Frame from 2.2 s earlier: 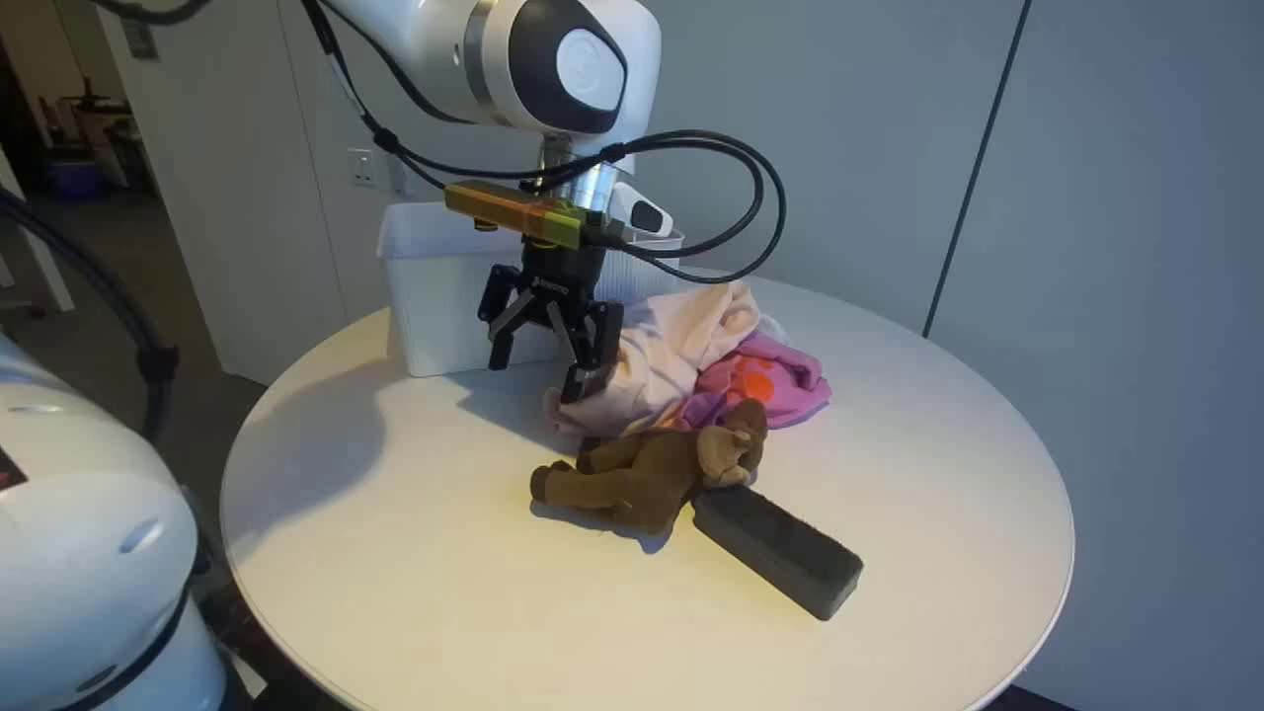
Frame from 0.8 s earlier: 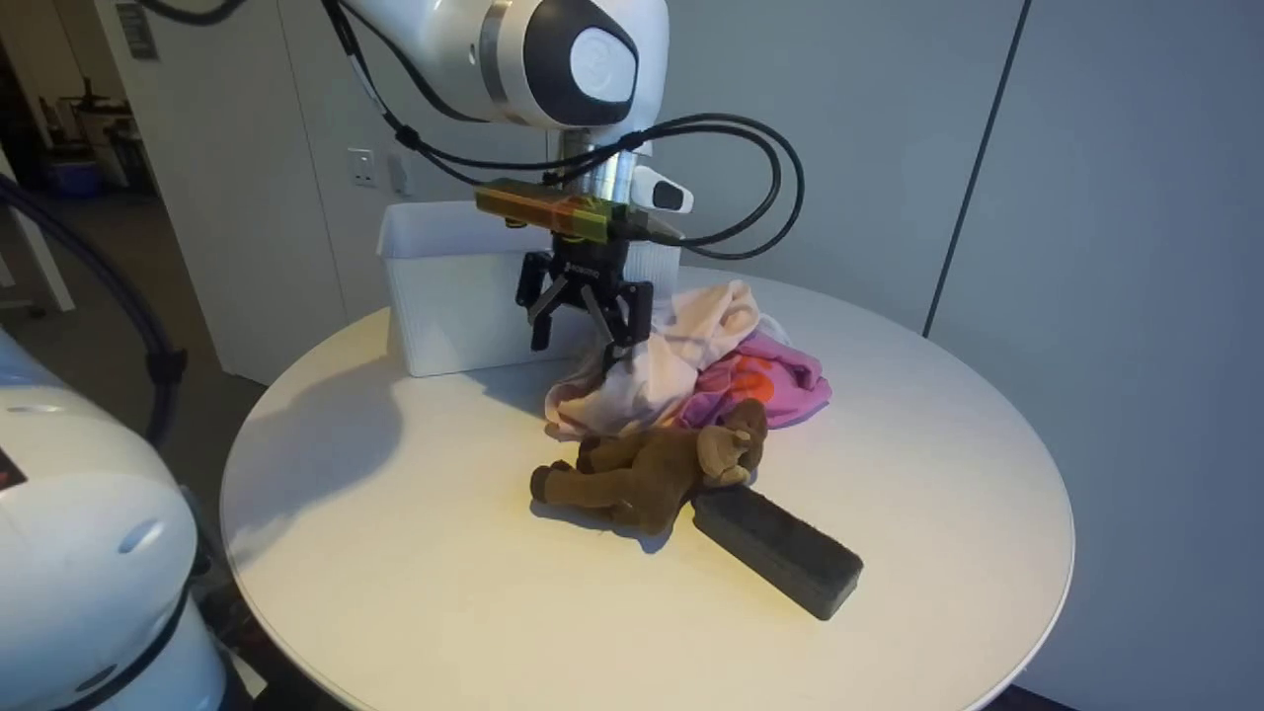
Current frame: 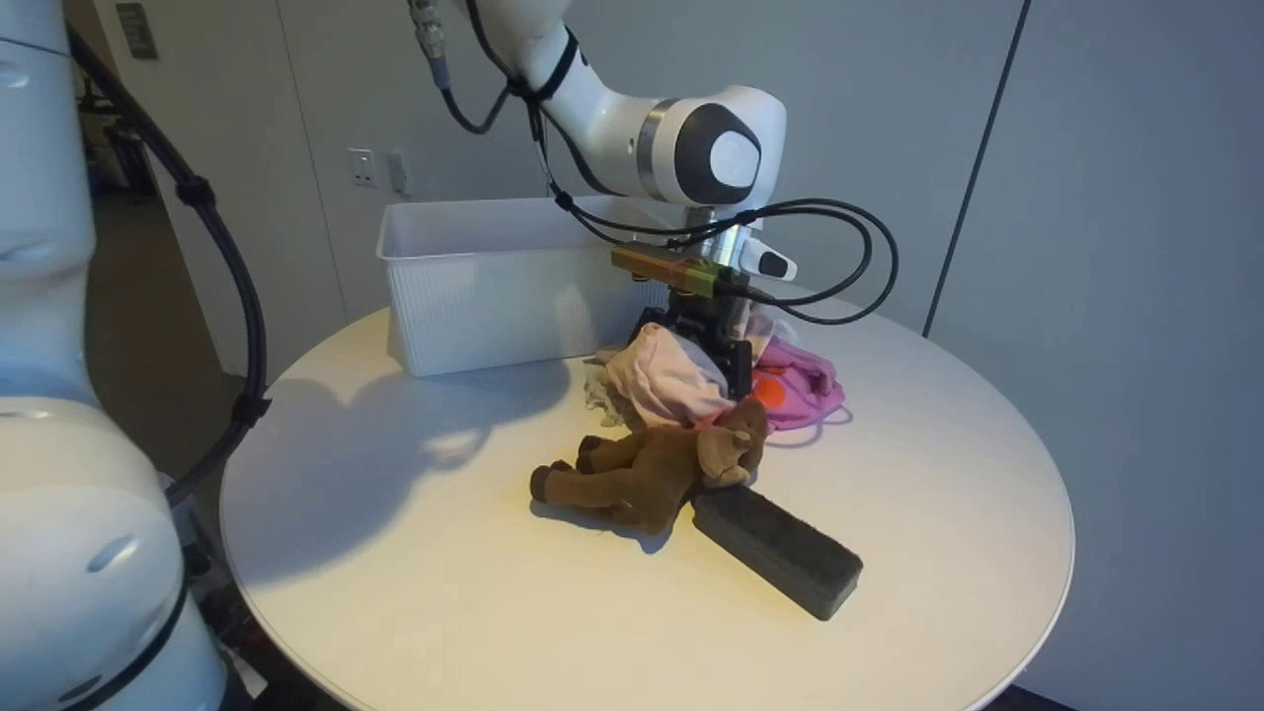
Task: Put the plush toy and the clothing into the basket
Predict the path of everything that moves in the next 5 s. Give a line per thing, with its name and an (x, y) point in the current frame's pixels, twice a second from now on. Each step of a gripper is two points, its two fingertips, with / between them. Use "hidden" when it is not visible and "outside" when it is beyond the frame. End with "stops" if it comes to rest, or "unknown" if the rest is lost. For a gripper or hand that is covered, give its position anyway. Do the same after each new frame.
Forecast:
pale peach garment: (681, 369) (691, 356) (704, 287) (642, 198) (514, 136) (479, 121) (529, 221) hidden hidden hidden hidden
bright pink garment: (770, 387) (781, 383) (776, 357) (720, 300) (628, 231) (590, 191) (616, 217) (610, 239) (604, 259) (604, 259) hidden
off-white cloth: (638, 391) (649, 389) (677, 337) (645, 293) (560, 267) (530, 248) (535, 241) (543, 248) stops
gripper: (699, 421)/(651, 397) (690, 394)/(672, 384) (715, 303)/(713, 303) (666, 209)/(663, 209) (508, 157)/(505, 158) (496, 131)/(493, 133) (546, 265)/(540, 266) (547, 257)/(507, 267) (588, 138)/(521, 158) (731, 220)/(647, 223) (747, 404)/(665, 375)

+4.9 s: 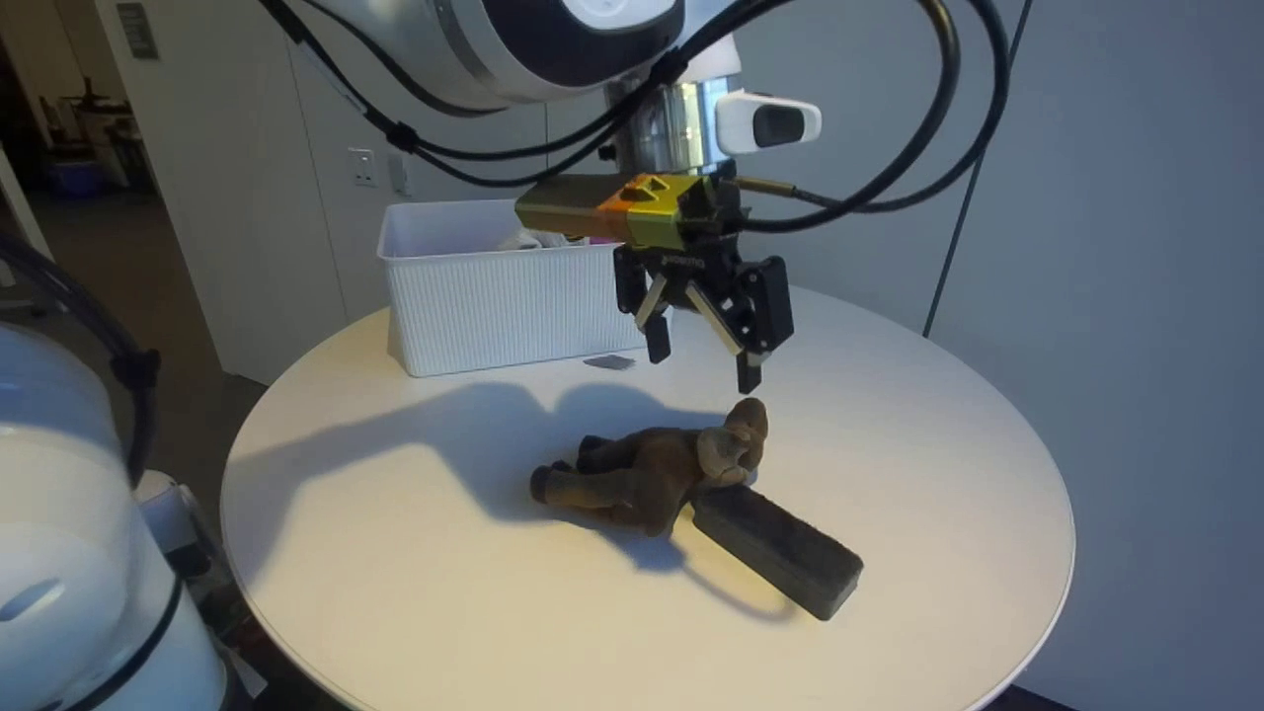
brown plush toy: (656, 470) (654, 471) (650, 474) (653, 467) (660, 402) (626, 295) (574, 235) (543, 224) (512, 213) (498, 243) (484, 273)
gripper: (750, 387)/(665, 362) (709, 470)/(631, 431) (656, 499)/(601, 474) (648, 490)/(620, 481) (661, 414)/(638, 412) (626, 305)/(605, 313) (564, 212)/(547, 227) (533, 141)/(521, 159) (513, 221)/(498, 232) (501, 251)/(454, 279) (515, 178)/(461, 218)

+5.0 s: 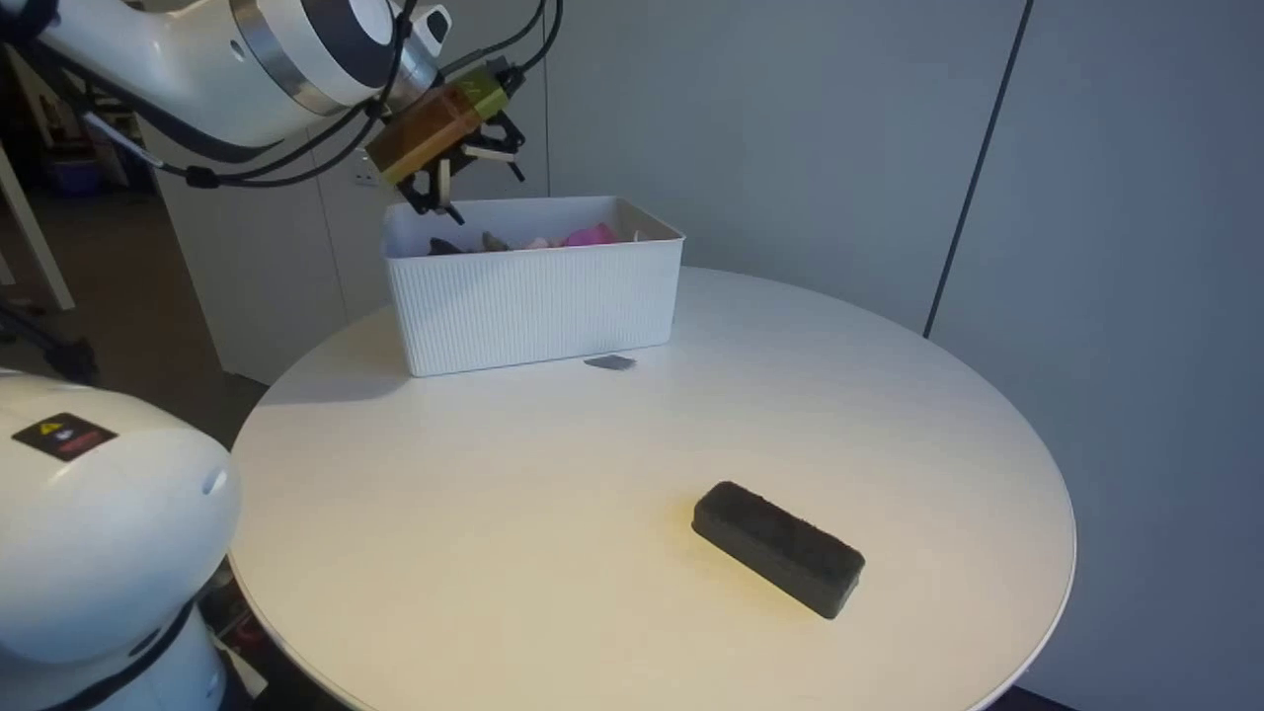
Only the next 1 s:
gripper: (515, 178)/(461, 218) (606, 138)/(543, 177) (695, 240)/(610, 259)

